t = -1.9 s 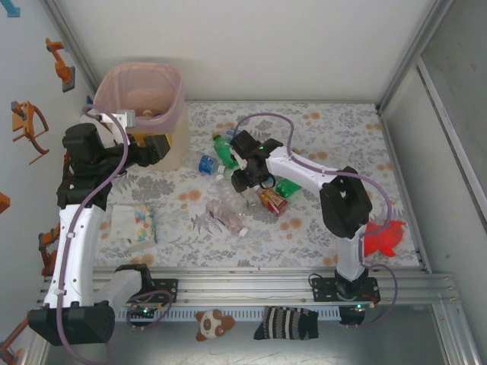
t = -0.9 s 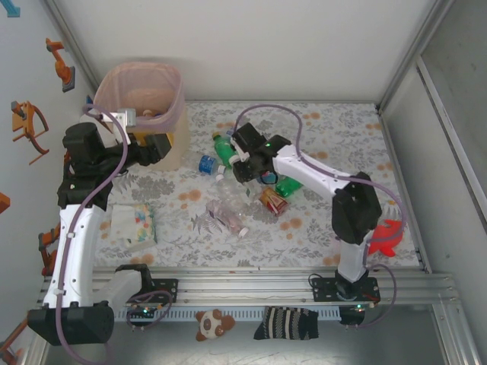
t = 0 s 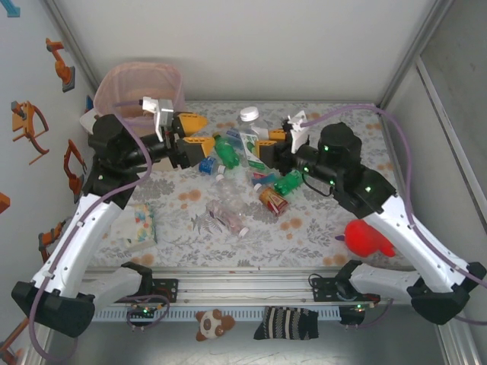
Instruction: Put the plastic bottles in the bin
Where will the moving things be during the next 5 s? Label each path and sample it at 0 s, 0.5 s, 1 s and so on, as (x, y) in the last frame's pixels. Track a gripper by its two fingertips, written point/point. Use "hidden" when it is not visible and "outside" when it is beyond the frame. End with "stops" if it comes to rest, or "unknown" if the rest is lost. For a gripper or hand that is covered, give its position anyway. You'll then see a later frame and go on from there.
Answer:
clear bottle with white cap and green-white label: (254, 141) (251, 149) (249, 154) (249, 156) (225, 128) (190, 95) (143, 80) (130, 94) (123, 102) hidden hidden
robot's left gripper: (206, 122)/(213, 141) (240, 128)/(238, 153) (249, 144)/(244, 163) (249, 148)/(245, 161) (239, 135)/(238, 147) (181, 87)/(189, 93) (127, 72)/(137, 73) (114, 79)/(125, 81) (122, 105)/(133, 109) (128, 120)/(143, 124) (130, 114)/(148, 117)
robot's right gripper: (256, 142)/(264, 137) (257, 153)/(262, 143) (256, 160)/(259, 149) (257, 162)/(259, 150) (269, 167)/(277, 145) (276, 164)/(287, 143) (273, 162)/(285, 142) (268, 158)/(280, 139) (268, 159)/(280, 139) (268, 159)/(280, 139) (269, 152)/(284, 137)

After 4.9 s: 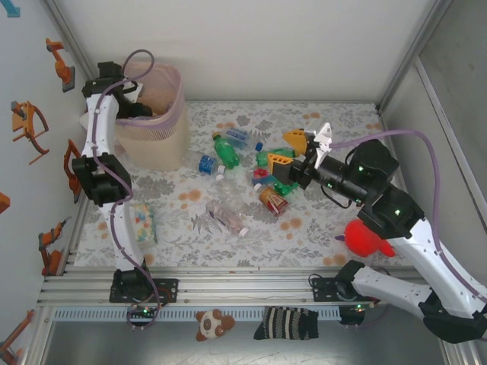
green bottle with yellow cap: (291, 181) (291, 181) (291, 181) (291, 181) (291, 181) (291, 181) (293, 180) (294, 178) (296, 176) (294, 172) (290, 167)
robot's left gripper: (129, 117)/(147, 120) (129, 98)/(149, 100) (141, 95)/(159, 96) (157, 108)/(171, 111) (168, 123)/(181, 126) (168, 124)/(181, 127) (170, 123)/(182, 126) (170, 123)/(183, 126) (171, 123)/(184, 126) (193, 125)/(204, 130) (243, 129)/(251, 140)
robot's right gripper: (268, 155)/(283, 137) (273, 142)/(292, 135) (291, 140)/(306, 145) (306, 151)/(313, 160) (309, 159)/(314, 171) (306, 158)/(310, 169) (306, 161)/(309, 170) (308, 163)/(310, 170) (311, 157)/(312, 163) (318, 139)/(321, 142) (297, 131)/(302, 130)

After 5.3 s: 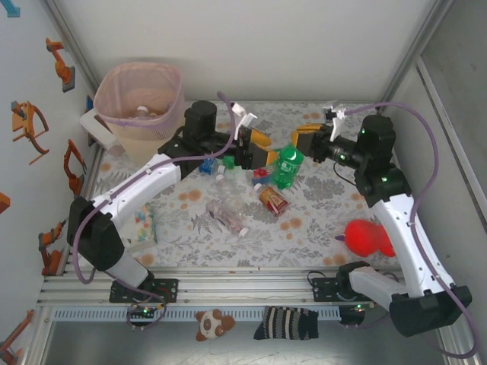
green bottle with yellow cap: (288, 164) (287, 165) (287, 163) (280, 157) (258, 140) (203, 107) (154, 81) (134, 71) (141, 80) (152, 98) (153, 100)
robot's left gripper: (270, 143)/(275, 157) (286, 152)/(287, 170) (290, 161)/(291, 177) (290, 161)/(292, 175) (275, 148)/(280, 160) (203, 105)/(213, 112) (147, 80)/(158, 78) (135, 78)/(142, 67) (145, 88)/(149, 70) (154, 108)/(158, 87) (153, 107)/(156, 84)
robot's right gripper: (292, 133)/(297, 130) (289, 135)/(293, 131) (290, 134)/(293, 129) (290, 138)/(298, 128) (303, 136)/(318, 124) (304, 137)/(320, 126) (304, 137)/(320, 126) (305, 136)/(321, 126) (307, 139)/(323, 130) (310, 139)/(326, 130) (309, 142)/(325, 133)

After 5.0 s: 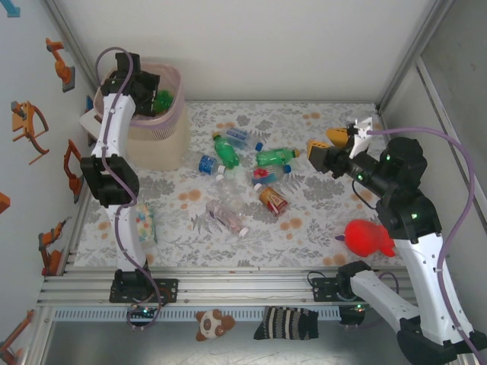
light green bottle with yellow cap: (276, 157) (276, 157) (276, 157) (276, 157) (276, 157) (276, 157) (275, 157) (276, 156) (276, 155) (276, 153) (284, 144)
robot's left gripper: (153, 108)/(157, 85) (141, 88)/(147, 63) (140, 92)/(152, 75) (135, 118)/(154, 105) (137, 122)/(157, 112) (137, 122)/(157, 112) (137, 122)/(157, 112) (135, 123)/(155, 113) (132, 124)/(152, 113) (131, 122)/(152, 112) (148, 114)/(166, 109)
robot's right gripper: (309, 141)/(325, 133) (303, 139)/(319, 137) (301, 137)/(314, 145) (297, 131)/(303, 143) (302, 143)/(304, 156) (300, 145)/(300, 156) (297, 143)/(296, 153) (295, 144)/(296, 154) (294, 143)/(295, 151) (295, 142)/(296, 148) (302, 119)/(304, 124)

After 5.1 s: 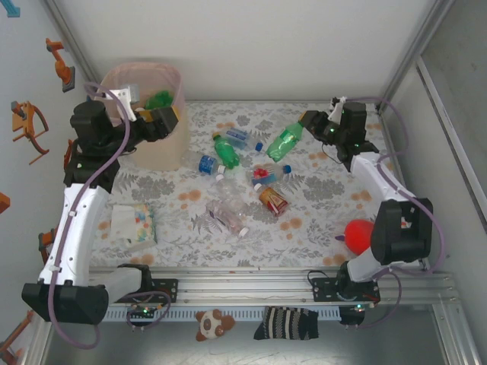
light green bottle with yellow cap: (285, 141) (285, 151) (280, 149) (279, 146) (278, 143) (267, 136) (195, 97) (134, 69) (126, 84) (135, 101) (143, 108)
robot's left gripper: (159, 112)/(176, 110) (215, 123)/(228, 133) (261, 134)/(268, 150) (280, 148)/(283, 162) (280, 149)/(283, 161) (267, 136)/(272, 147) (194, 95)/(205, 97) (137, 78)/(146, 70) (123, 90)/(130, 77) (127, 108)/(133, 96) (134, 120)/(142, 105)
robot's right gripper: (302, 116)/(305, 120) (292, 121)/(297, 122) (286, 118)/(291, 117) (286, 116)/(291, 114) (285, 116)/(293, 113) (299, 116)/(313, 112) (302, 115)/(318, 112) (303, 115)/(318, 112) (302, 115)/(318, 112) (303, 117)/(318, 114) (303, 120)/(318, 117)

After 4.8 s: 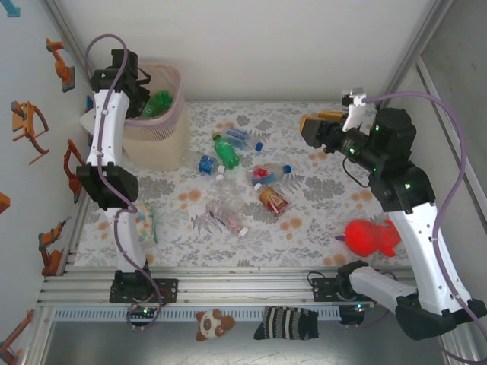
robot's left gripper: (133, 116)/(139, 104) (132, 119)/(141, 99) (124, 99)/(135, 77) (144, 90)/(161, 76) (157, 108)/(174, 102) (163, 123)/(179, 118) stops
robot's right gripper: (302, 118)/(318, 115) (303, 120)/(319, 117) (304, 121)/(319, 118) (298, 132)/(314, 130) (290, 144)/(307, 148) (293, 152)/(305, 165) (296, 159)/(301, 174) (289, 160)/(292, 173) (288, 159)/(289, 170) stops

